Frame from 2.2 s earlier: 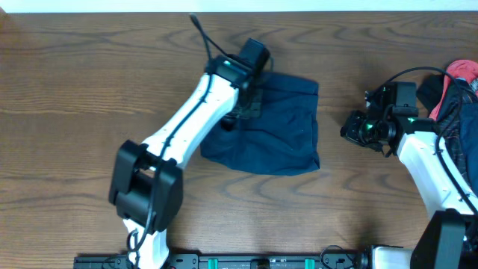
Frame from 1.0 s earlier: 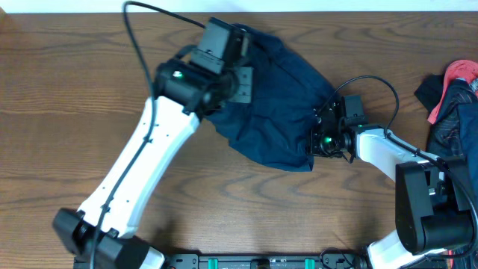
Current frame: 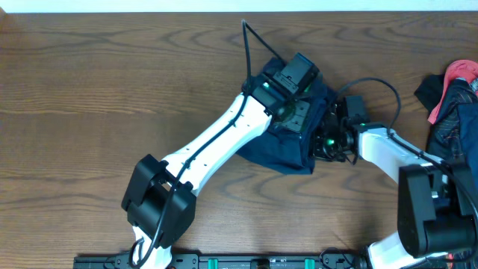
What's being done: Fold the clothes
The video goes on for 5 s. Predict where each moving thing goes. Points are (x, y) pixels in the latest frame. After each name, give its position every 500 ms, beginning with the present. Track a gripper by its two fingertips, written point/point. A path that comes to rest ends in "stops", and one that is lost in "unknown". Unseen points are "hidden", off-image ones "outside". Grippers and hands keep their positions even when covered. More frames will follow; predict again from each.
navy blue shorts: (285, 120) (286, 123) (284, 123) (298, 127) stops
robot's left gripper: (279, 112)/(299, 119) (253, 112)/(273, 117) (243, 132)/(261, 138) (240, 139)/(258, 144) (265, 133)/(281, 136) (247, 165)/(259, 168) (235, 138)/(248, 139) (252, 112)/(265, 114) (264, 119)/(276, 121) (252, 123)/(268, 125) (262, 128)/(280, 133)
robot's right gripper: (306, 152)/(308, 152) (345, 132)/(353, 135) (298, 129)/(304, 129) (328, 153)/(328, 153) (331, 119)/(331, 119) (330, 131)/(330, 131) (322, 123)/(322, 123) (302, 157)/(302, 157) (314, 186)/(314, 186) (312, 130)/(316, 130) (316, 155)/(316, 155)

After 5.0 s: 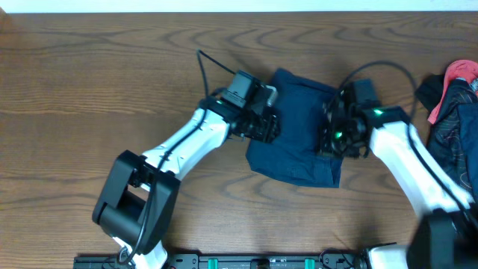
robot's left gripper: (262, 128)/(280, 133) (260, 145)/(275, 150) (260, 142)/(275, 146) (272, 100)/(290, 107) (264, 114)/(280, 120) (236, 106)/(256, 111) (250, 151)/(269, 153) (238, 132)/(252, 128) (216, 123)/(229, 112) (232, 168)/(256, 160) (248, 164)/(272, 150)
robot's right gripper: (316, 155)/(316, 155) (322, 176)/(322, 176) (325, 103)/(325, 103) (320, 109)/(320, 109) (322, 113)/(322, 113) (340, 108)/(340, 109) (331, 118)/(332, 118) (331, 140)/(331, 140) (329, 133)/(329, 133) (307, 132)/(318, 135) (303, 128)/(314, 131)

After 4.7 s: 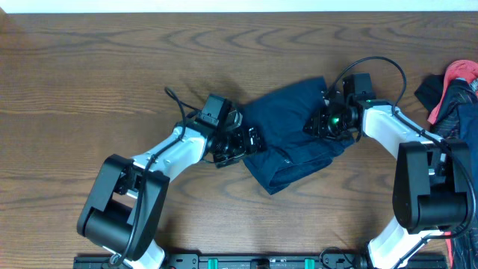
navy blue shorts: (294, 134) (293, 133) (292, 134) (239, 104) (171, 68) (153, 67) (139, 66) (138, 65) stops
robot's left gripper: (239, 160)/(266, 149) (257, 166)/(280, 154) (262, 153)/(263, 152) (240, 112)/(241, 112) (135, 109)/(135, 108) (131, 101)/(132, 100) (133, 92)/(133, 91) (150, 106)/(151, 78) (150, 142)/(171, 121) (125, 165)/(166, 163) (124, 166)/(166, 167)
robot's right gripper: (304, 129)/(316, 132) (303, 128)/(314, 131) (303, 130)/(313, 133) (322, 126)/(335, 130) (328, 116)/(342, 119) (328, 118)/(342, 121) (329, 122)/(343, 125) (329, 127)/(343, 131) (325, 125)/(342, 127) (312, 117)/(344, 105) (313, 116)/(346, 104)

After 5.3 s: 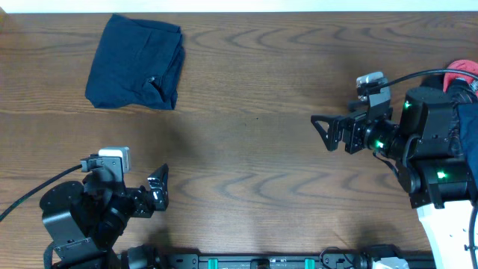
robot's left gripper: (124, 166)/(166, 167) (124, 166)/(166, 167) (123, 167)/(166, 167) (123, 167)/(166, 167) (123, 167)/(166, 167) (128, 166)/(170, 169) (134, 170)/(176, 176) (119, 156)/(168, 166) (136, 157)/(177, 165) (146, 160)/(183, 167) (146, 159)/(183, 166)
robot's right gripper: (313, 119)/(345, 107) (318, 122)/(353, 101) (333, 149)/(377, 128) (324, 164)/(363, 145) (320, 163)/(358, 146) stops

